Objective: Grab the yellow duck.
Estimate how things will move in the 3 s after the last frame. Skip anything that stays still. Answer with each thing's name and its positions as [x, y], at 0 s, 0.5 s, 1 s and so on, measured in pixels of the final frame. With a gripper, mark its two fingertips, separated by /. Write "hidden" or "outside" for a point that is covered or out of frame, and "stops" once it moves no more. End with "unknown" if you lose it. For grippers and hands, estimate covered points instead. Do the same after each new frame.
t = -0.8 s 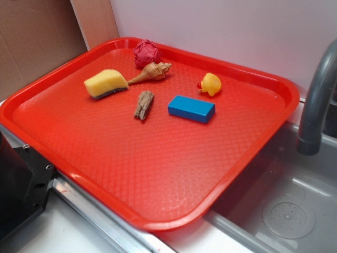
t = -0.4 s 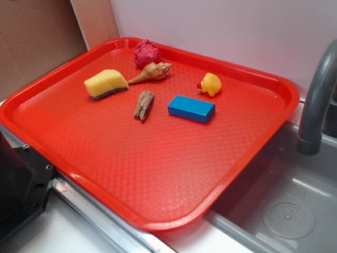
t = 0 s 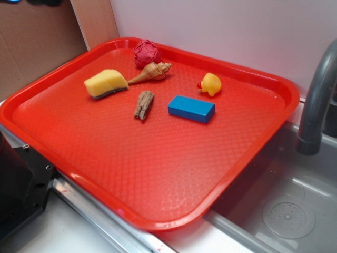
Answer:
yellow rubber duck: [210, 84] [210, 84] [210, 84] [210, 84] [207, 79] [203, 72] [200, 65]
robot's right gripper: [24, 5]/[58, 7] [89, 26]/[132, 20] [153, 46]/[197, 41] [181, 65]/[223, 65] [191, 84]/[229, 87] [203, 89]/[229, 91] [187, 70]/[210, 76]

